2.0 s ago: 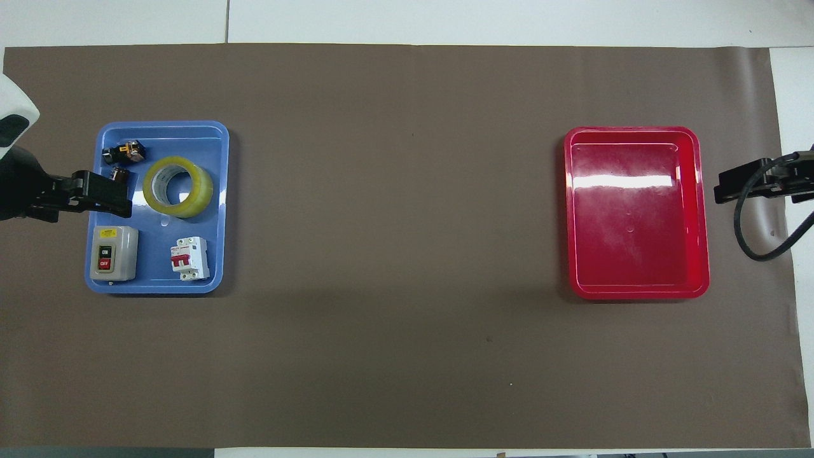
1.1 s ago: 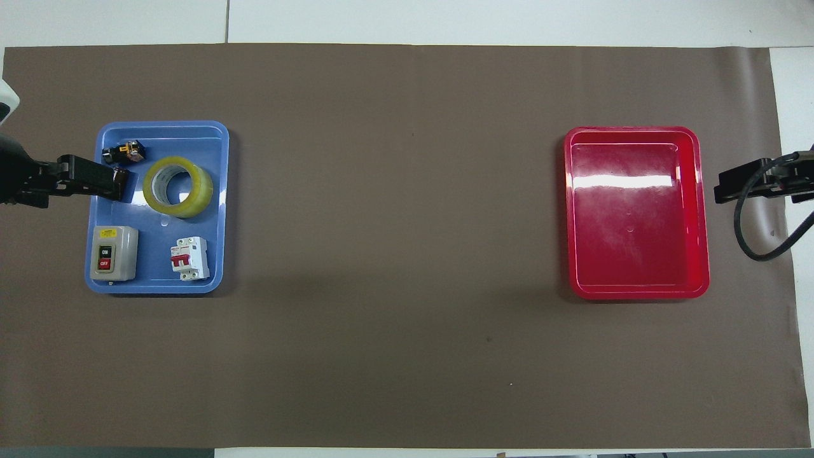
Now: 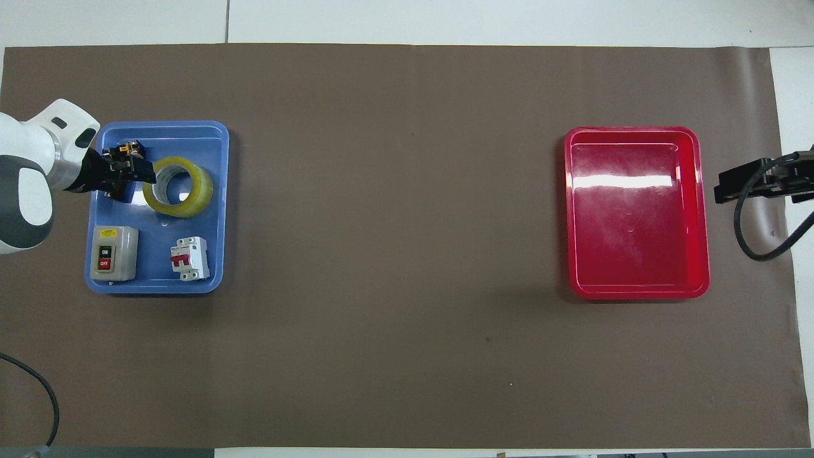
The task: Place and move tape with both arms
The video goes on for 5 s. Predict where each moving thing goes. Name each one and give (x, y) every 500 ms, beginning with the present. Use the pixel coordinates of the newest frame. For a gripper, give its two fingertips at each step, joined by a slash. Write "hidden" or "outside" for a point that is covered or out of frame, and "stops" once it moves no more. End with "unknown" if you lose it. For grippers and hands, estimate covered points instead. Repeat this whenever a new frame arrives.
yellow tape roll: (178, 187) (177, 186) (180, 173) (337, 178) (395, 191) (403, 202) (403, 204) (403, 204) (403, 204) (403, 205) (408, 215)
robot's left gripper: (147, 174)/(106, 183) (165, 184)/(141, 189) (145, 172)/(135, 174) (313, 173)/(302, 177) (381, 196)/(371, 200) (391, 197)/(370, 206) (274, 149)/(219, 171) (110, 202)/(37, 213) (108, 217)/(38, 230) (111, 211)/(41, 222) (105, 211)/(34, 221)
robot's right gripper: (795, 192)/(722, 193) (795, 192)/(722, 193) (795, 192)/(722, 193) (795, 192)/(722, 193) (795, 192)/(722, 194) (795, 192)/(722, 194) (784, 193)/(712, 194) (601, 166)/(542, 170) (461, 186)/(413, 191) (448, 201)/(407, 211) (435, 207)/(424, 211)

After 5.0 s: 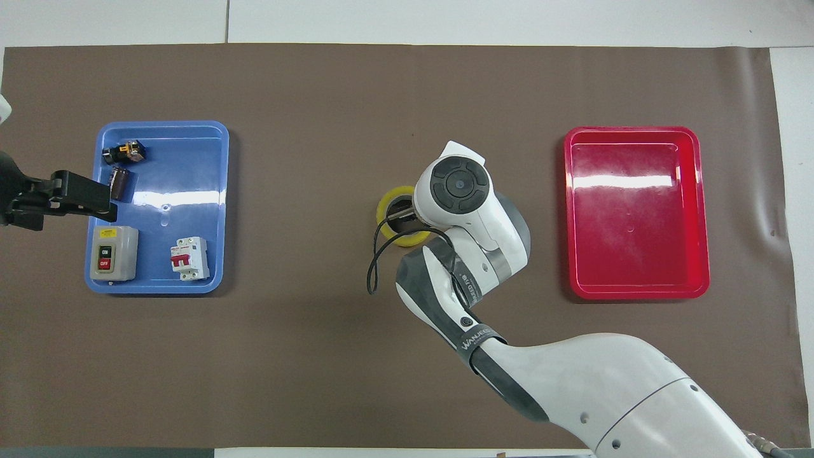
yellow tape roll: (406, 216) (464, 187) (594, 186) (635, 210) stops
robot's left gripper: (105, 211)/(34, 221) (101, 212)/(30, 221) (94, 212)/(23, 222) (92, 213)/(20, 222) (90, 209)/(18, 219) (91, 210)/(18, 219) (92, 209)/(20, 218) (98, 203)/(26, 208) stops
robot's right gripper: (435, 207)/(424, 211) (495, 180)/(485, 183) (628, 173)/(617, 178) (661, 195)/(652, 200) (660, 201)/(651, 206) (692, 183)/(655, 198) (769, 175)/(698, 171) (809, 207)/(731, 198) stops

